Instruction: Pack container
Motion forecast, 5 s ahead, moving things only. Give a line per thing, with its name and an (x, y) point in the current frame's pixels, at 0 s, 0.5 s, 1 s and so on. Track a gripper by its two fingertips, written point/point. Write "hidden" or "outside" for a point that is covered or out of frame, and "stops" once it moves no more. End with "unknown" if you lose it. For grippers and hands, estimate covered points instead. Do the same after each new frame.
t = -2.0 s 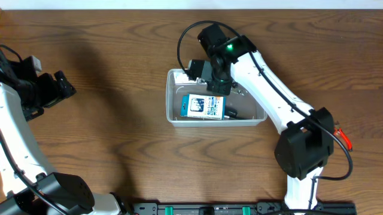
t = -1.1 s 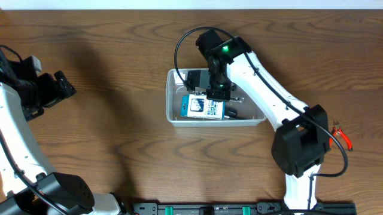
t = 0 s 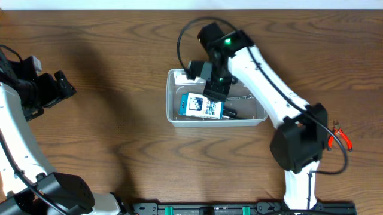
right gripper: (215, 100)/(220, 89) (237, 97)/(247, 87) (273, 104)/(287, 102) (309, 112)/(328, 118) (323, 117)/(344, 125) (327, 121)/(348, 128) (329, 127)/(348, 134) (331, 133)/(347, 140) stops

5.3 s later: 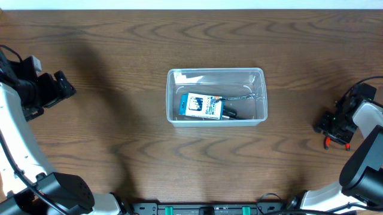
red-handled pliers: (337, 136) (336, 136) (335, 134) (338, 125) (277, 60) (259, 69) (245, 85) (231, 100) (230, 107) stops
right gripper: (331, 134)/(344, 139) (330, 133)/(343, 138) (329, 131)/(342, 136) (332, 124)/(345, 127) (273, 65)/(279, 55) (256, 75)/(261, 65) (242, 91)/(248, 81) (228, 106)/(234, 97) (227, 110)/(234, 101) (222, 105)/(235, 95) (241, 81)/(247, 62)

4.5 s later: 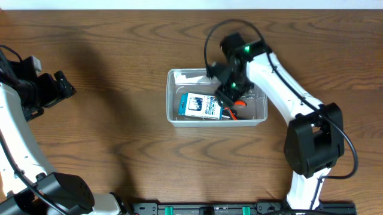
right gripper: (221, 105)/(235, 94) (242, 80)/(248, 60) (291, 112)/(291, 81) (352, 140)/(382, 164) (323, 135)/(368, 143) (314, 115)/(360, 124) (321, 114)/(365, 124) (333, 110)/(375, 126) (321, 103)/(356, 117) (310, 105)/(337, 118) (304, 109)/(330, 120)

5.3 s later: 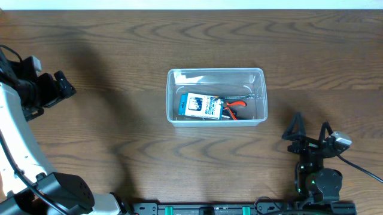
left gripper: (60, 73)/(74, 91) (60, 73)/(74, 91) (60, 73)/(74, 91) (60, 73)/(74, 91) (59, 74)/(73, 93) (56, 76)/(67, 97) (51, 73)/(61, 95) (50, 72)/(60, 94) (54, 71)/(64, 93) (85, 63)/(90, 86) (118, 66)/(143, 78)
right gripper: (299, 112)/(326, 122) (291, 115)/(324, 121) (286, 116)/(320, 120) (282, 116)/(316, 119) stops

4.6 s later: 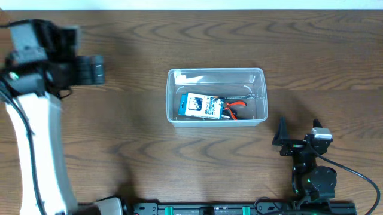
left gripper: (99, 57)/(102, 81) (123, 69)/(153, 77) (107, 91)/(148, 107) (101, 103)/(143, 113) (95, 109)/(137, 115) (93, 113)/(133, 115) (93, 118)/(131, 117) stops

